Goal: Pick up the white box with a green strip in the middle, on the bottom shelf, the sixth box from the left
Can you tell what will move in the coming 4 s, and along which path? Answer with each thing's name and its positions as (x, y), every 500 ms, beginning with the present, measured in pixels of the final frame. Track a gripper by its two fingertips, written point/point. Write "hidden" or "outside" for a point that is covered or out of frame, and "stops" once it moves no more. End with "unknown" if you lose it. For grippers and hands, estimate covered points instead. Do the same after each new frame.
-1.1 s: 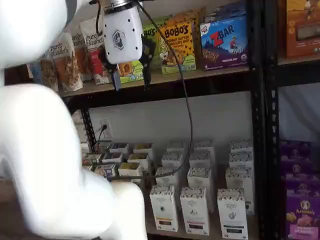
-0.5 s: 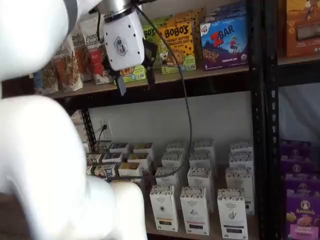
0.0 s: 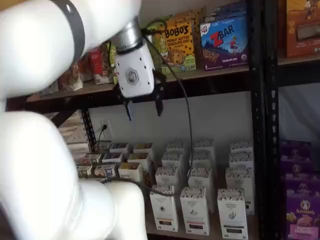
gripper: (133, 115)/(159, 111) (146, 143)/(170, 140) (154, 165)/(177, 162) (165, 185)/(188, 182) (174, 196)/(196, 195) (179, 200)/(201, 199) (183, 201)/(205, 200) (189, 198)/(210, 196) (200, 195)/(220, 192)

